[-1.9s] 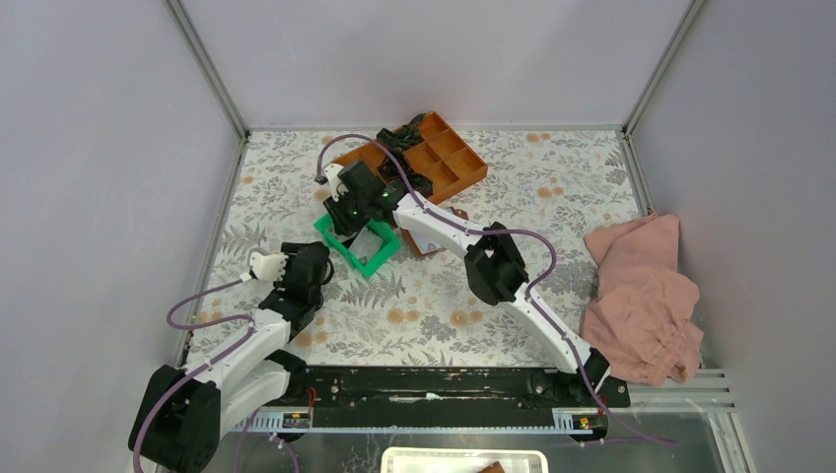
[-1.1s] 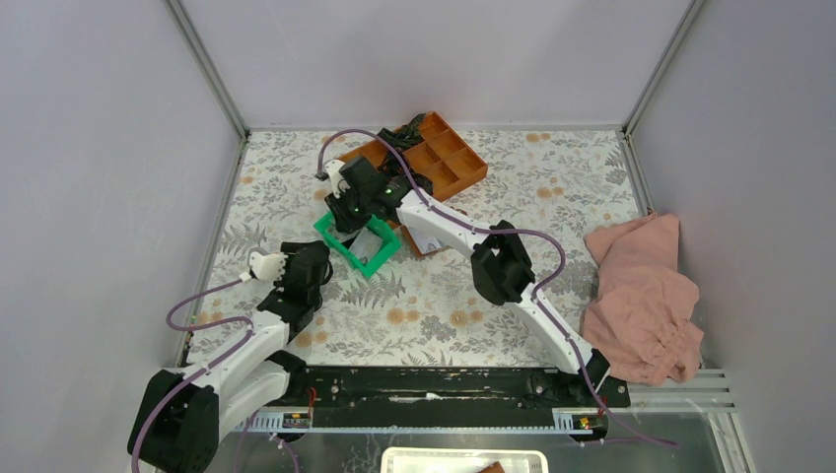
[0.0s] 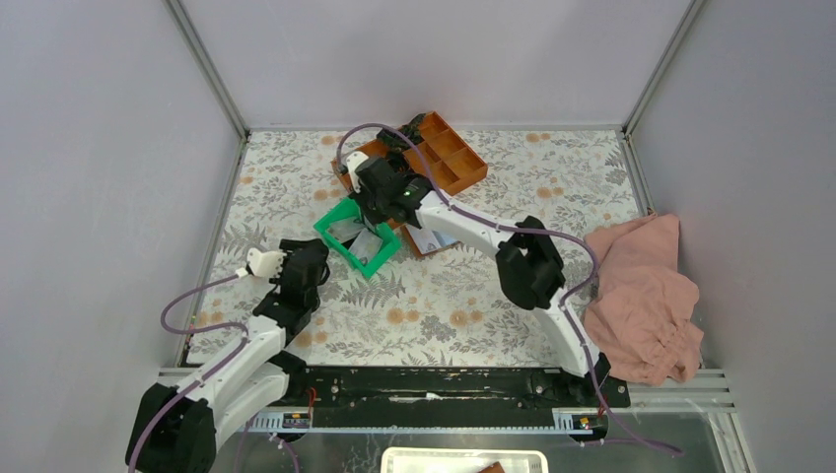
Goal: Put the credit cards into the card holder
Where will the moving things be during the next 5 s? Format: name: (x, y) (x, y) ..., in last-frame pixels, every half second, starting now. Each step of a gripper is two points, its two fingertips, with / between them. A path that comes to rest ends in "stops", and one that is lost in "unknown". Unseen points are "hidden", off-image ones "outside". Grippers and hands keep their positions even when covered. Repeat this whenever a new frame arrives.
white card with black stripe: (367, 223) (386, 211) (420, 245) (430, 270) (423, 276) (426, 272) (426, 252) (425, 241) stops
robot's left gripper: (311, 256)/(318, 238) (329, 232)/(343, 219) (380, 236)/(393, 240) (414, 265)/(421, 276) (422, 270)/(426, 277) (427, 270)/(427, 270) (421, 249)/(421, 249) (431, 220)/(431, 220) (422, 224)/(422, 224) (422, 230)/(422, 230) (423, 231)/(423, 231)
robot's right gripper: (368, 211)/(368, 211) (385, 194)/(385, 194) (434, 248)/(434, 248) (437, 267)/(437, 267) (432, 269)/(432, 269) (436, 258)/(441, 255) (445, 228)/(457, 225) (459, 208)/(459, 208) (454, 199)/(454, 199) (452, 206)/(452, 206) (455, 215)/(455, 215)

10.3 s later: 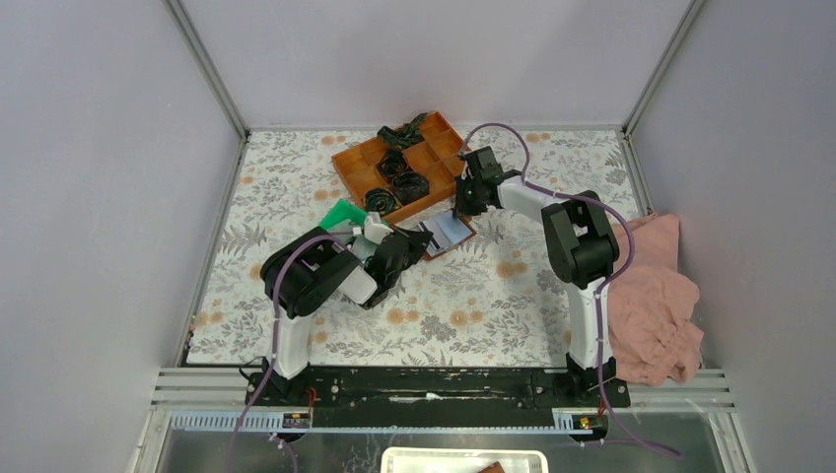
white card with black stripe: (430, 235) (427, 238) (425, 239) (431, 222) (410, 236) (393, 246) (394, 233) (400, 228) (408, 227) (414, 227) (445, 240)
green plastic bin: (355, 238) (357, 238) (358, 239) (355, 237) (354, 237) (351, 237) (338, 235) stops
robot's left gripper: (429, 230)/(429, 230) (432, 230)/(432, 230) (426, 236)/(426, 236) (432, 213)/(432, 213) (414, 237)/(414, 237) (394, 247)/(394, 247) (382, 236)/(382, 236) (400, 225)/(400, 225) (405, 229)/(405, 229) (412, 223)/(412, 223) (440, 233)/(440, 233)
robot's right gripper: (455, 215)/(455, 215) (455, 215)/(455, 215) (456, 216)/(456, 216) (460, 225)/(460, 225) (465, 233)/(465, 233) (466, 235)/(466, 235) (466, 236)/(466, 236) (470, 226)/(470, 226) (472, 220)/(472, 220) stops

